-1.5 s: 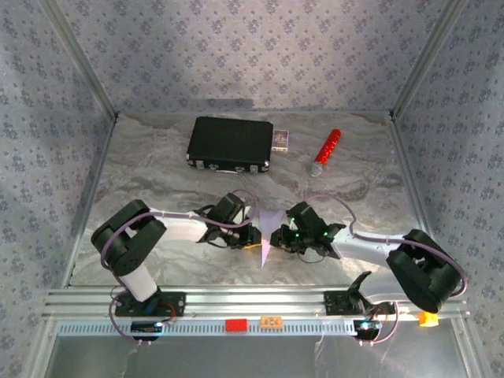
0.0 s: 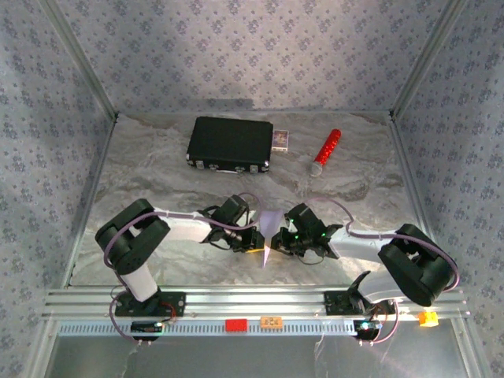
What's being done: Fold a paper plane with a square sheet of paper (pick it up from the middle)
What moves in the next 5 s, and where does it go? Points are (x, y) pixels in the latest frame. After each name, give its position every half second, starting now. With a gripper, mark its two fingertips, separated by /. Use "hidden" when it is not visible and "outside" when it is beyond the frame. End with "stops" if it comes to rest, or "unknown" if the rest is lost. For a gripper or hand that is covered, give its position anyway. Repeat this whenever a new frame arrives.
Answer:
purple paper plane: (269, 231) (269, 231) (269, 230) (260, 227) (243, 224) (241, 228) (241, 228) (242, 229) (243, 229) stops
robot's left gripper: (261, 249)/(264, 248) (263, 249)/(266, 248) (265, 248)/(267, 248) (261, 236)/(261, 236) (241, 234)/(241, 234) (238, 238)/(239, 238) (238, 240)/(240, 241) (238, 241)/(241, 241) (238, 241)/(242, 242) (238, 243)/(243, 244) (238, 242)/(247, 243)
robot's right gripper: (271, 246)/(272, 247) (273, 248)/(274, 248) (273, 247)/(274, 248) (282, 241)/(284, 241) stops

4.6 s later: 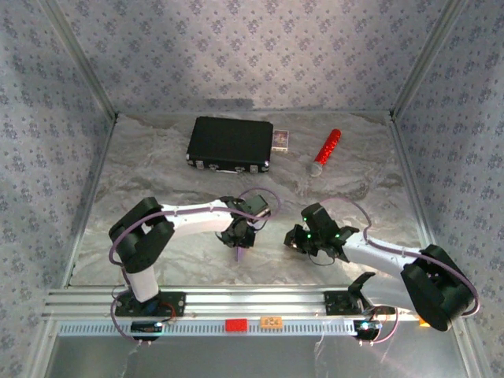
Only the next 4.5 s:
robot's left gripper: (238, 243)/(243, 244) (239, 242)/(248, 242) (242, 240)/(252, 240) (241, 235)/(253, 235) (231, 219)/(246, 218) (153, 200)/(181, 190) (128, 199)/(156, 190) (135, 190)/(161, 184) (141, 184)/(167, 180) (141, 184)/(167, 180)
robot's right gripper: (286, 241)/(287, 242) (286, 239)/(287, 240) (288, 237)/(290, 238) (291, 236)/(293, 237) (299, 223)/(306, 227) (332, 189)/(355, 193) (334, 185)/(356, 184) (336, 182)/(362, 182) stops

